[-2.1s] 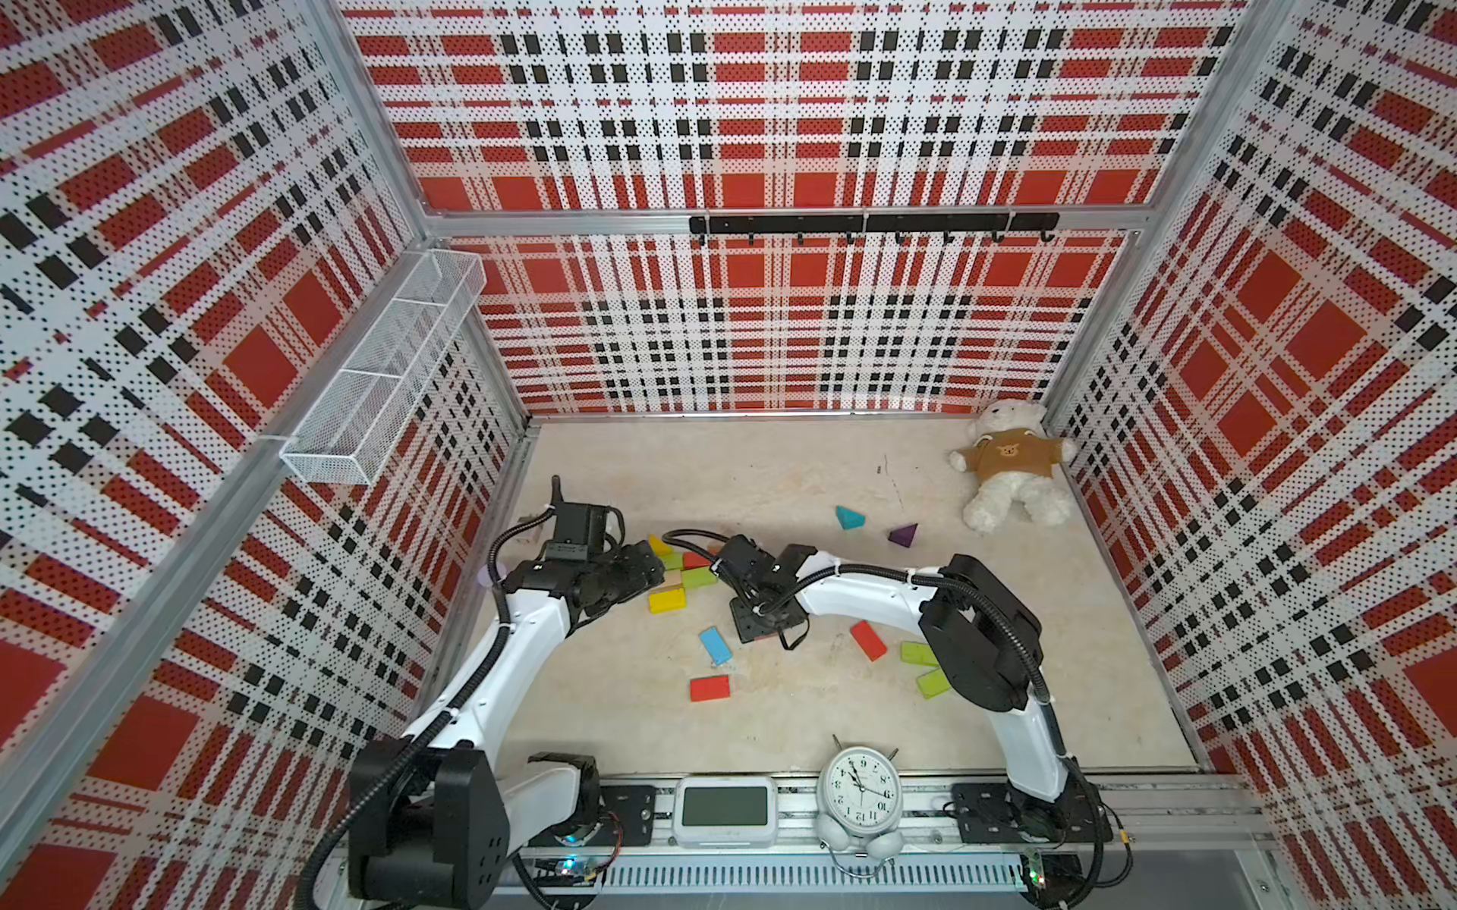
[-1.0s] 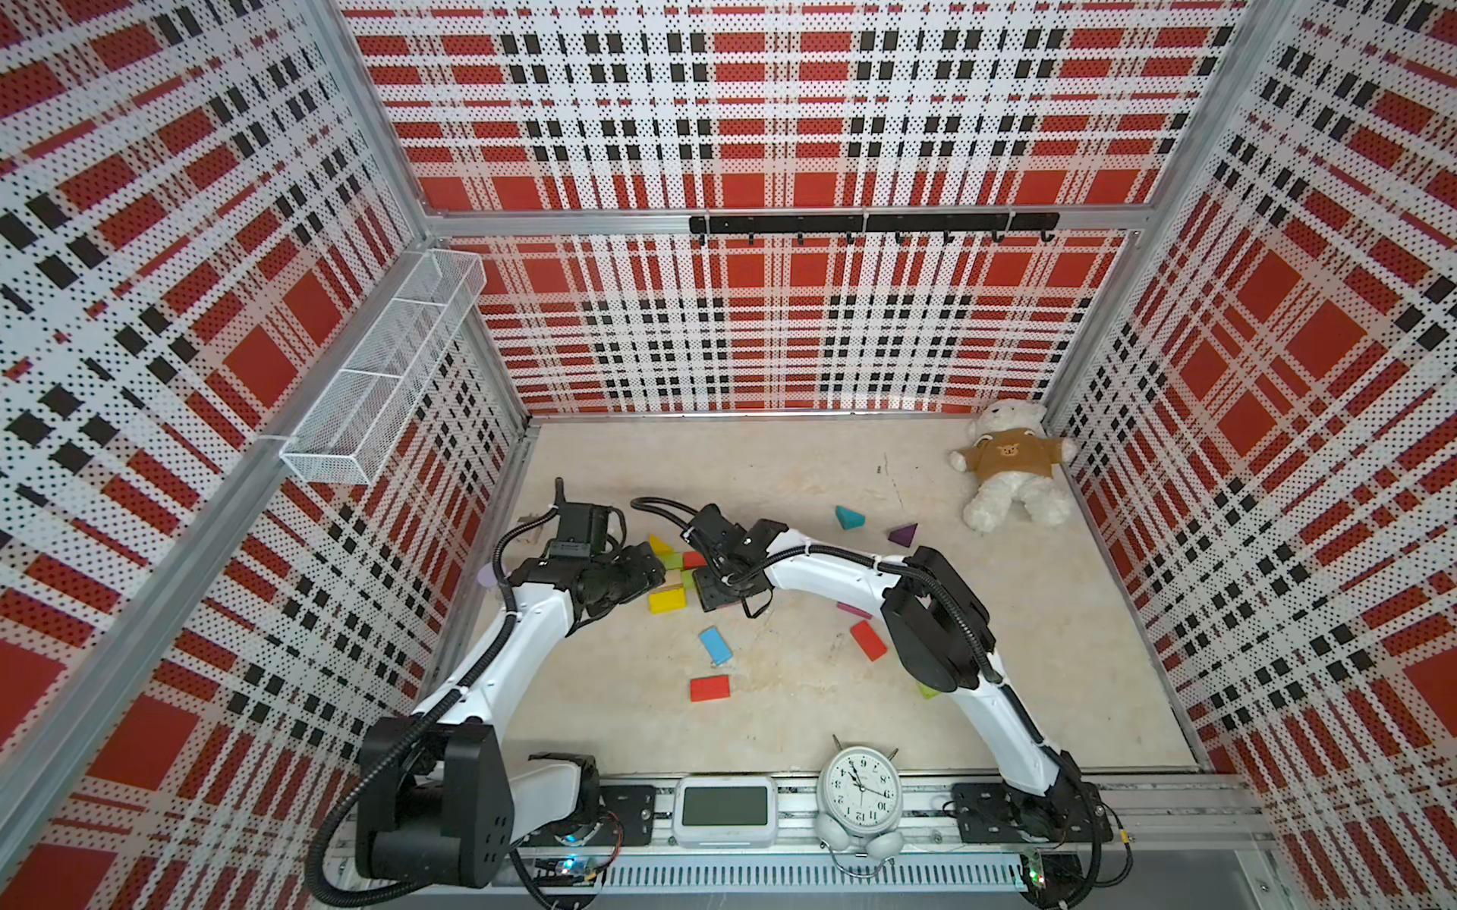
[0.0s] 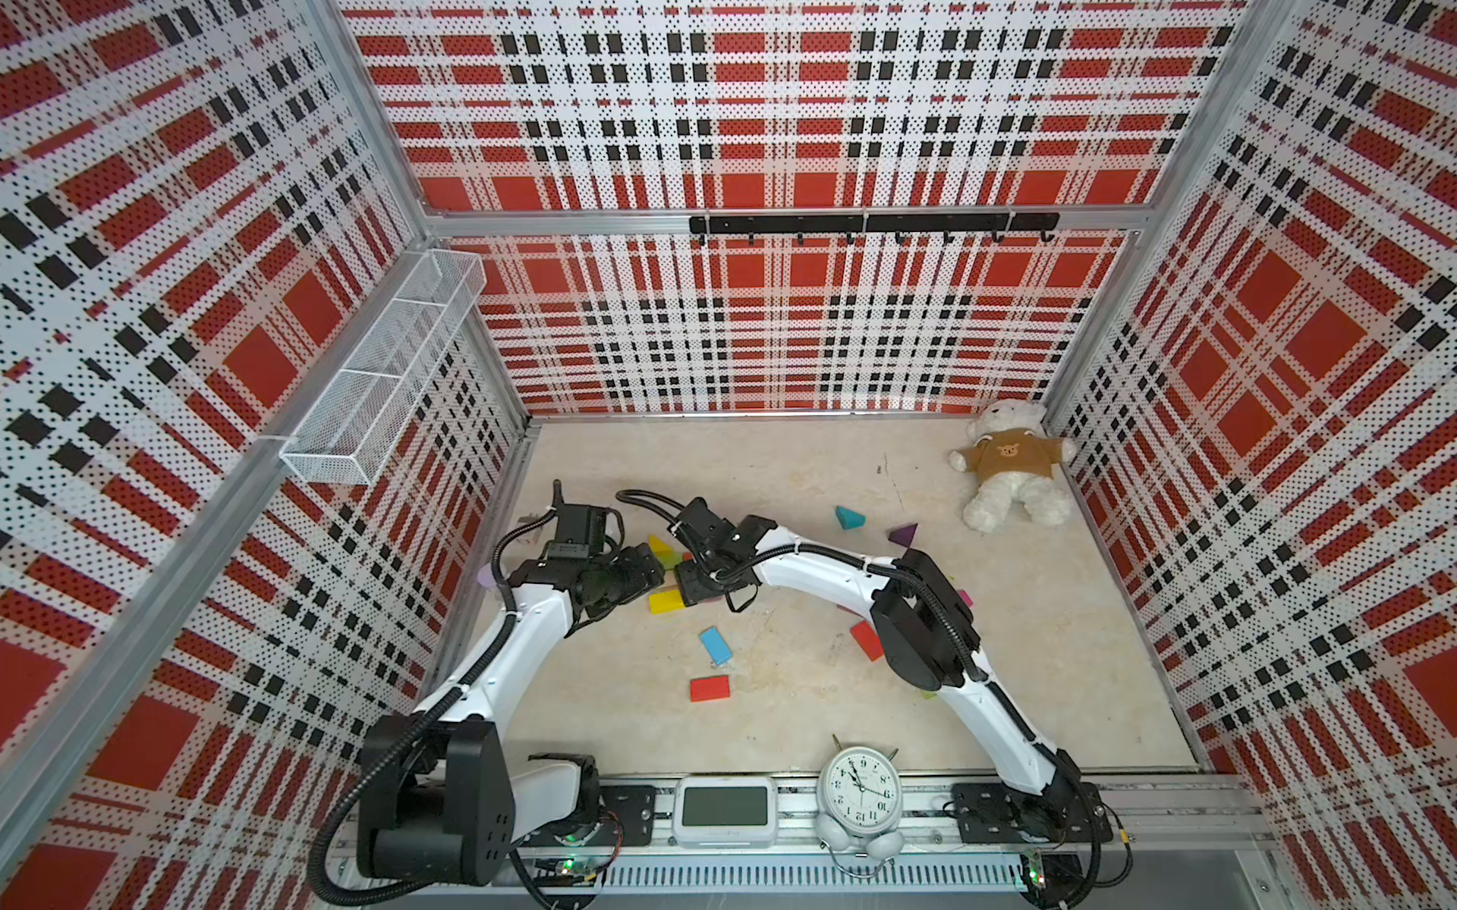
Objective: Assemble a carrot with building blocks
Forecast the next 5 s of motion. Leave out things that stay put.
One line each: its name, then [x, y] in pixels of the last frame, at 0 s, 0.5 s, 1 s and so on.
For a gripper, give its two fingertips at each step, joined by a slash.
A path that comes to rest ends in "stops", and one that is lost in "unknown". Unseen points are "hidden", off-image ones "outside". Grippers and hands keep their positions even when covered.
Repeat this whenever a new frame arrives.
robot's left gripper: [623, 594]/[663, 570] [623, 594]/[662, 570] [625, 595]/[660, 574] [608, 593]/[642, 571] [610, 595]/[643, 573] [631, 611]/[653, 596] stops
robot's right gripper: [682, 591]/[715, 581] [679, 588]/[714, 576] [684, 577]/[701, 571] [670, 597]/[684, 592] [666, 595]/[680, 589] [705, 612]/[711, 610] [704, 611]/[708, 610] stops

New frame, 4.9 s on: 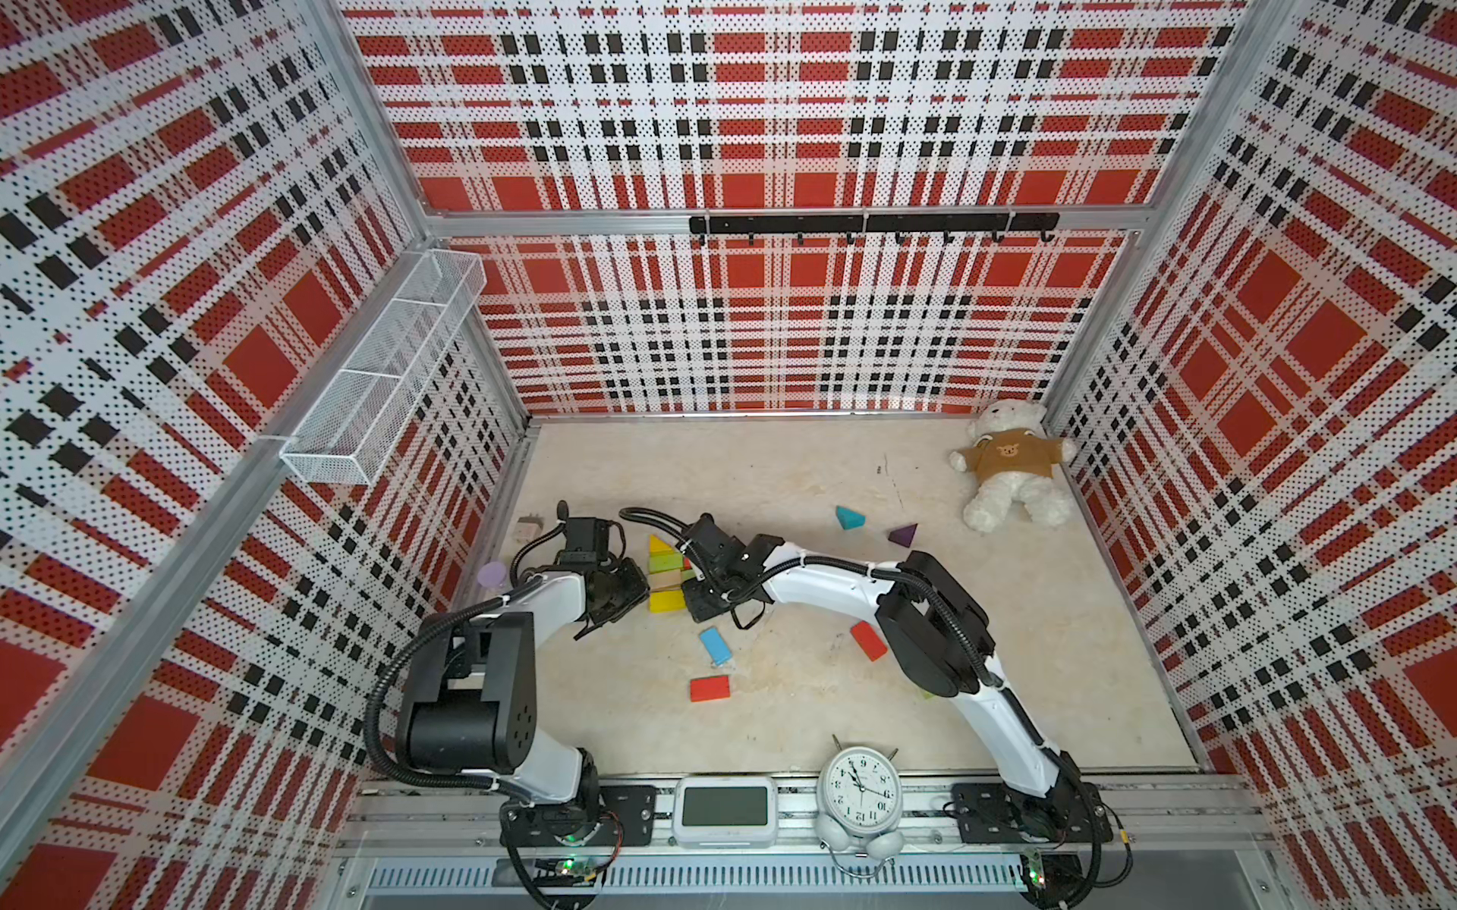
robot's left gripper: [632, 600]/[647, 589] [632, 585]/[646, 574] [648, 636]/[659, 629] [656, 629]/[664, 623] [659, 619]/[667, 613] [661, 615]/[669, 609] [661, 615]/[669, 609] [664, 604]/[672, 598] [629, 601]/[637, 593] [642, 606]/[650, 599] [644, 605]/[652, 598]
robot's right gripper: [695, 604]/[700, 602] [699, 610]/[704, 609] [710, 612]/[714, 610] [712, 603]/[716, 601] [712, 605]/[716, 604] [710, 604]/[714, 603] [707, 601]/[710, 600] [712, 604]/[716, 602] [729, 571]/[733, 570] [724, 580]/[727, 579] [718, 585]/[722, 584]

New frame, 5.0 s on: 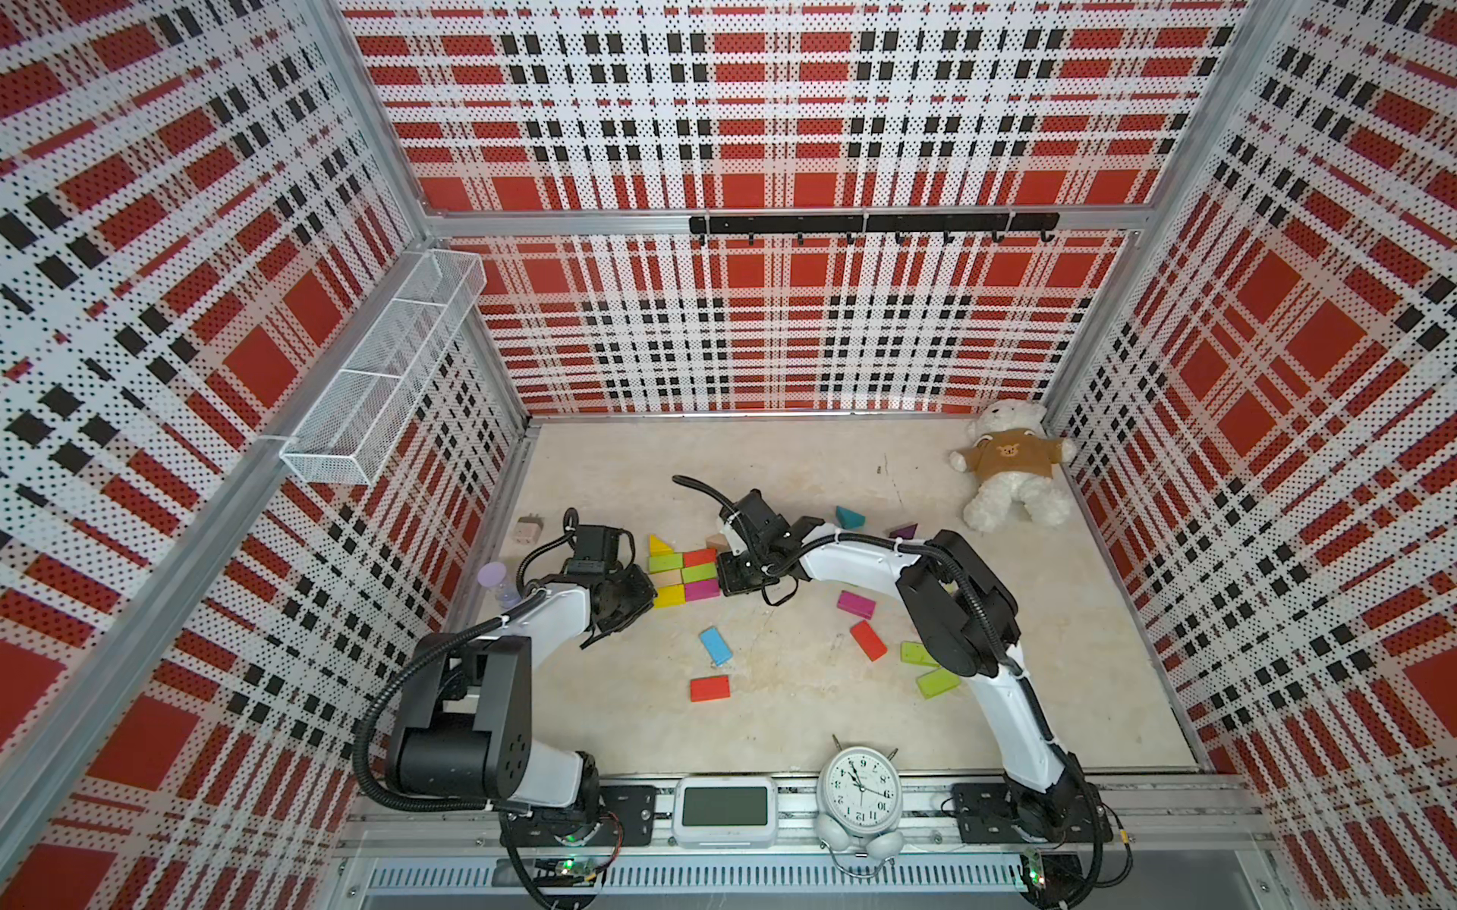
blue block: [715, 644] [715, 644] [715, 644] hidden hidden hidden hidden hidden hidden [688, 621] [686, 620]
robot's left gripper: [644, 605]/[652, 598] [642, 600]/[650, 593] [612, 590]/[630, 575] [595, 613]/[616, 594] stops
robot's right gripper: [718, 585]/[722, 584] [719, 584]/[723, 583] [717, 612]/[741, 603] [701, 652]/[733, 631] [706, 655]/[731, 635] [708, 644]/[719, 634] [693, 637]/[701, 626] [674, 638]/[687, 615] [681, 639]/[701, 609] [692, 632]/[710, 608] [689, 617]/[706, 598]

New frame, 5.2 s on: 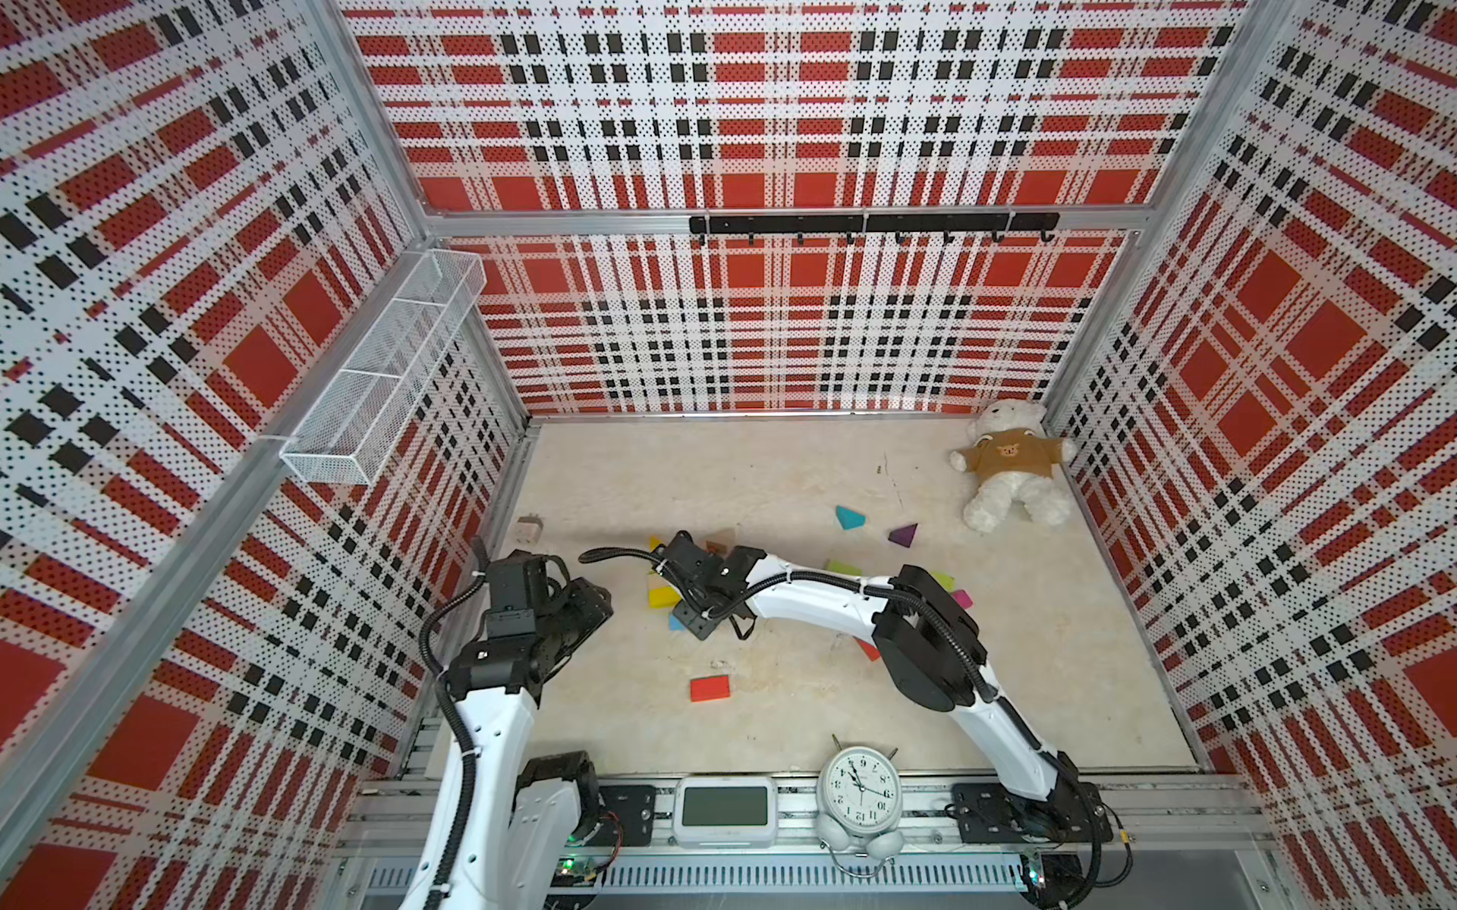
red block: [710, 687] [710, 687] [710, 687] [712, 693] [714, 702] [713, 704] [708, 695] [697, 670] hidden [690, 648] [689, 643]
robot's left gripper: [586, 614]/[608, 593] [591, 620]/[613, 599] [568, 628]/[603, 597] [548, 606]/[581, 574] [558, 598]/[592, 569] [564, 596]/[597, 568] [555, 601]/[586, 571] stops
robot's right gripper: [691, 617]/[706, 600] [707, 634]/[726, 617] [690, 693]/[725, 666] [683, 687]/[724, 667] [686, 698]/[728, 682] [698, 696]/[721, 686] [700, 676]/[713, 666] [675, 654]/[685, 642] [671, 656]/[694, 628] [696, 668]/[720, 641] [699, 659]/[725, 635]

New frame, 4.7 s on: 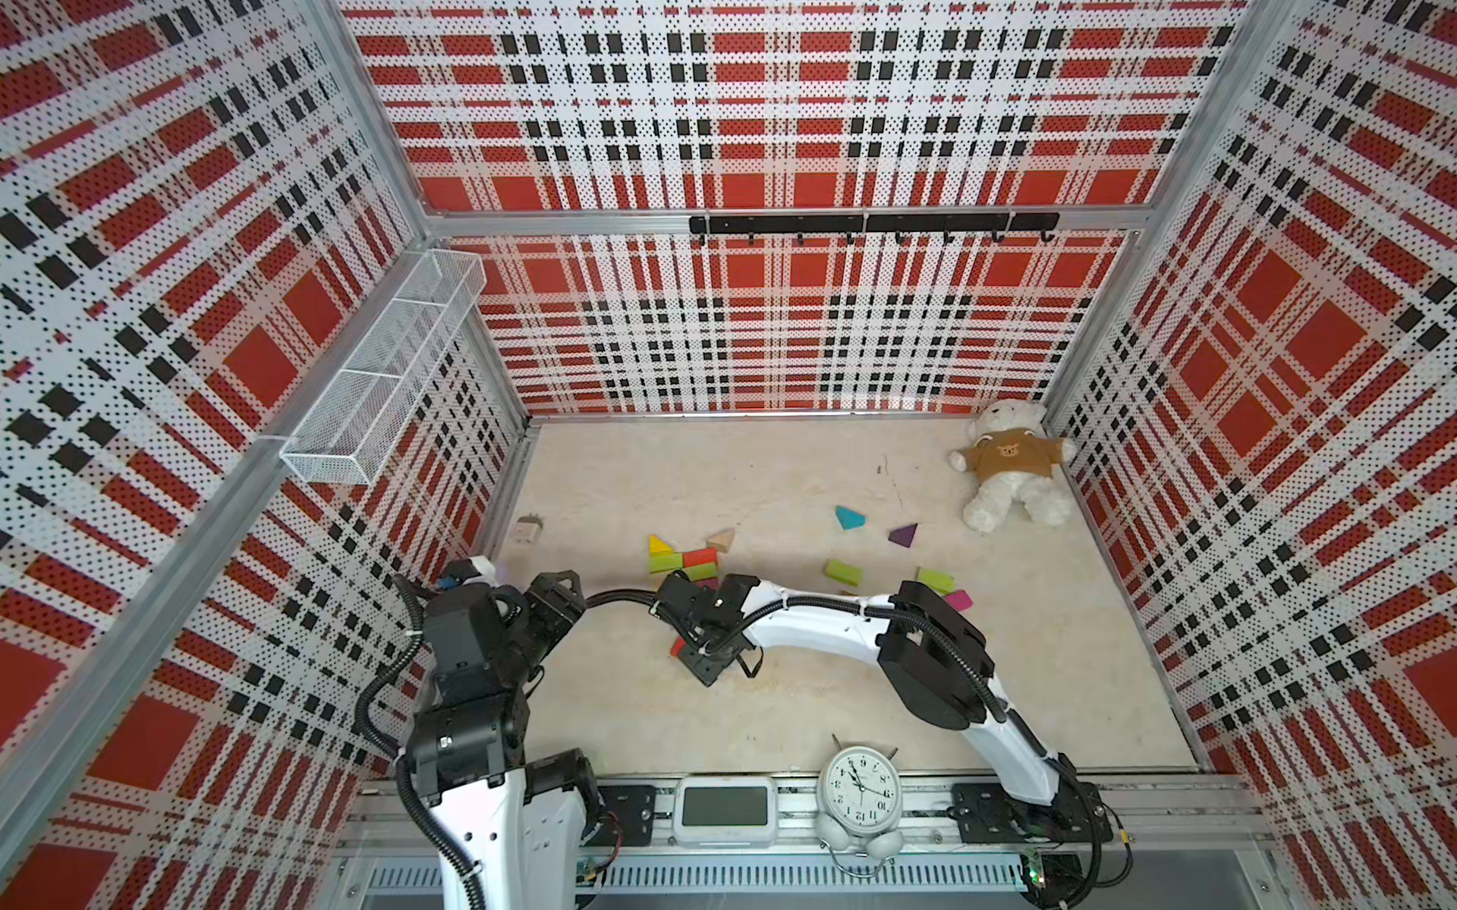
robot's left gripper: [547, 606]/[575, 574] [548, 607]/[576, 575] [549, 606]/[576, 573] [549, 604]/[577, 572] [553, 605]/[580, 573] [600, 596]/[633, 572] [737, 513]/[777, 506] [791, 487]/[830, 480] [759, 485]/[793, 474] [746, 491]/[779, 479] [732, 498]/[763, 484]
robot's right gripper: [700, 668]/[724, 642] [700, 654]/[726, 630] [694, 642]/[719, 620] [695, 634]/[721, 613] [703, 638]/[730, 617] [778, 567]/[812, 556] [859, 539]/[893, 540] [866, 523]/[900, 524] [820, 559]/[853, 552] [823, 565]/[866, 562] [830, 577]/[866, 575]

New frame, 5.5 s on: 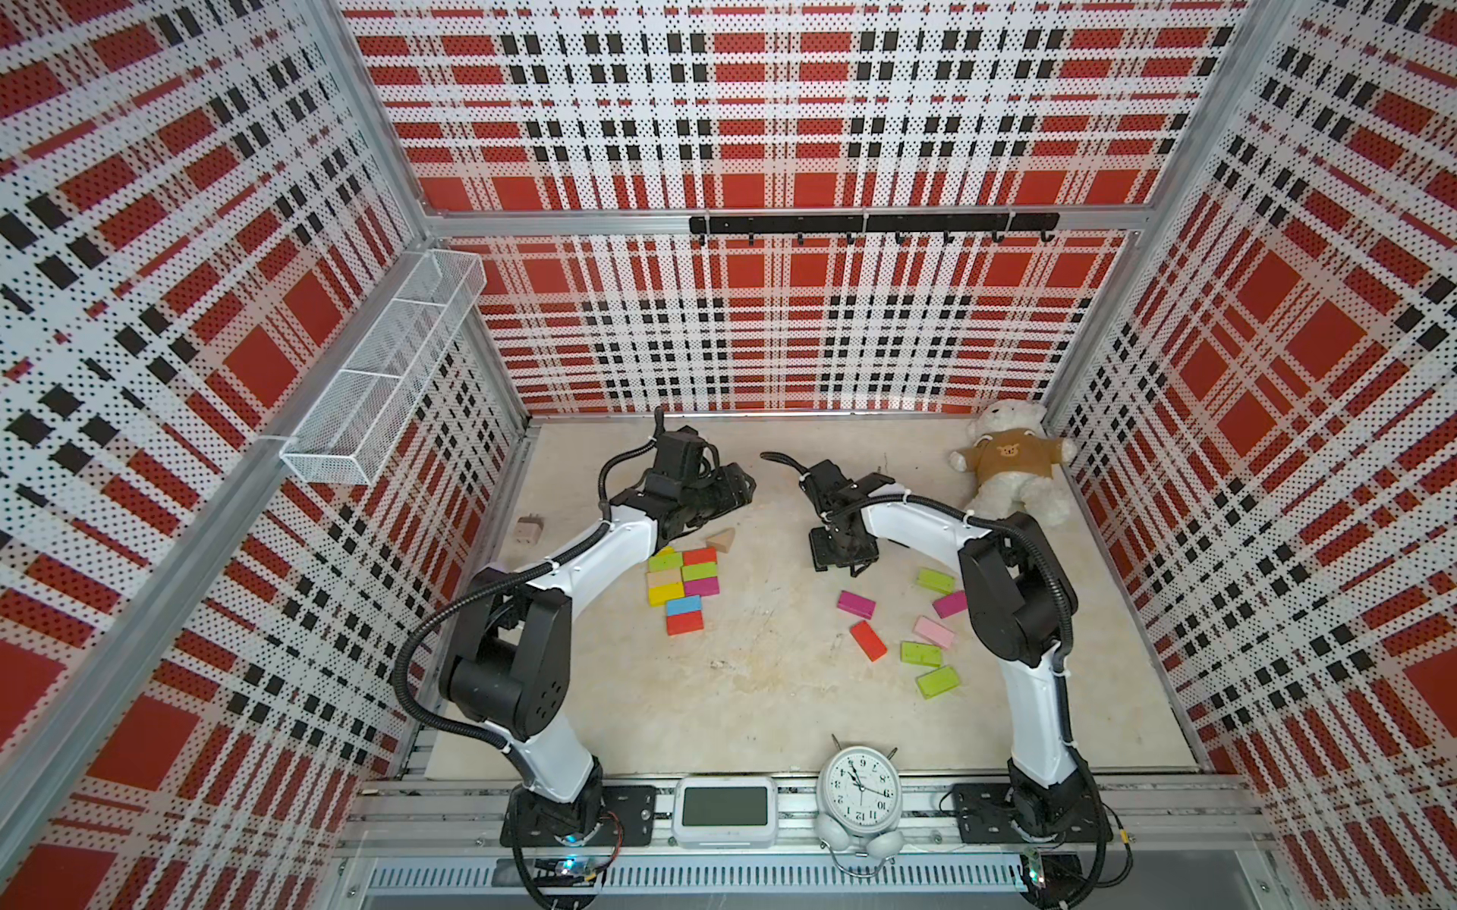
lime green block: [936, 580] [935, 580] [934, 580] [933, 580] hidden hidden hidden hidden hidden hidden [863, 548]
robot's left gripper: [723, 498]/[754, 483] [720, 495]/[751, 480] [719, 491]/[750, 475] [719, 490]/[750, 475] [719, 492]/[750, 477] [718, 495]/[749, 480] [715, 494]/[746, 478] [715, 494]/[747, 479] [716, 495]/[749, 479] [718, 495]/[750, 480] [774, 515]/[790, 510]
robot's right gripper: [822, 564]/[853, 559] [814, 560]/[849, 552] [833, 546]/[875, 542] [902, 568]/[949, 575] [908, 577]/[954, 586] [904, 573]/[936, 580] [865, 554]/[896, 556] [855, 546]/[885, 546] [850, 548]/[879, 547] [845, 549]/[880, 548] [851, 528]/[885, 530]

